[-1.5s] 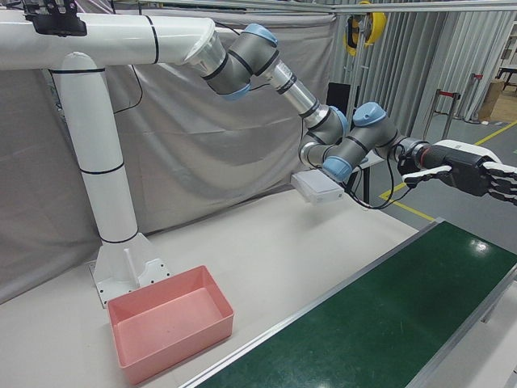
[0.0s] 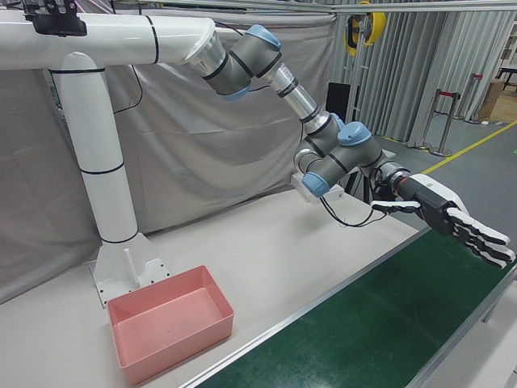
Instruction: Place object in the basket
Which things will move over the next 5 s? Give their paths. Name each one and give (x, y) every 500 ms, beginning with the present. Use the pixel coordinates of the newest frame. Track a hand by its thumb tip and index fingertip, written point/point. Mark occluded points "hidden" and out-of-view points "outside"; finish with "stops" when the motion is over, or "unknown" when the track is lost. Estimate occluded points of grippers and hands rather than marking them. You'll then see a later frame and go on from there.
five-fingered robot hand: (372, 205)/(509, 240) (381, 196)/(513, 222) (391, 188)/(515, 203) (418, 182)/(515, 190) (445, 176)/(515, 177) (473, 170)/(515, 164) (449, 183)/(515, 197) (416, 199)/(515, 237) (385, 219)/(497, 272) (360, 235)/(469, 295) (357, 235)/(469, 296)

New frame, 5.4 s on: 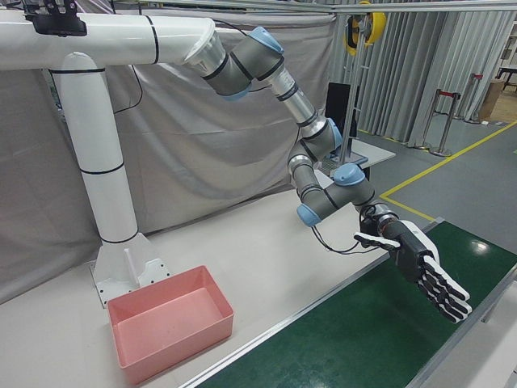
five-fingered robot hand: (355, 235)/(469, 297) (351, 236)/(466, 298) (343, 249)/(456, 317) (337, 260)/(447, 334) (339, 262)/(449, 337) (340, 263)/(451, 339) (340, 263)/(451, 339) (340, 263)/(451, 338) (340, 264)/(451, 338) (338, 269)/(450, 337) (338, 273)/(450, 338)

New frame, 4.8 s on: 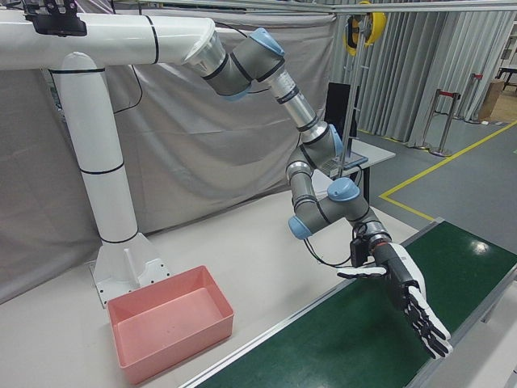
yellow-capped drink bottle: hidden hidden hidden hidden hidden (226, 385) (238, 384) (249, 382) (261, 380) (271, 375) (280, 369)
five-fingered robot hand: (337, 272)/(449, 337) (339, 274)/(452, 339) (341, 276)/(454, 340) (343, 277)/(457, 341) (344, 276)/(457, 340) (344, 276)/(457, 341) (332, 284)/(446, 356) (321, 291)/(435, 370) (309, 298)/(424, 385) (297, 303)/(405, 386) (292, 307)/(392, 386)

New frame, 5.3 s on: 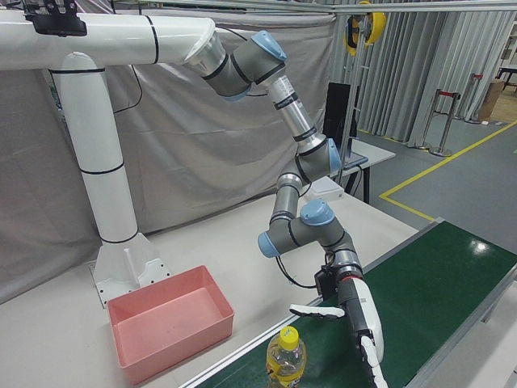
yellow-capped drink bottle: (286, 366) (293, 362) (300, 358) (302, 351) (294, 338) (254, 328) (207, 317) (187, 304) (167, 292) (158, 294) (158, 311)
five-fingered robot hand: (290, 308)/(385, 386) (280, 308)/(368, 386) (271, 307)/(350, 386) (265, 311)/(324, 377) (266, 319)/(288, 352) (231, 313)/(235, 335) (188, 298)/(186, 322) (169, 282)/(164, 310) (151, 266)/(142, 297) (141, 253)/(125, 292) (139, 241)/(112, 295)

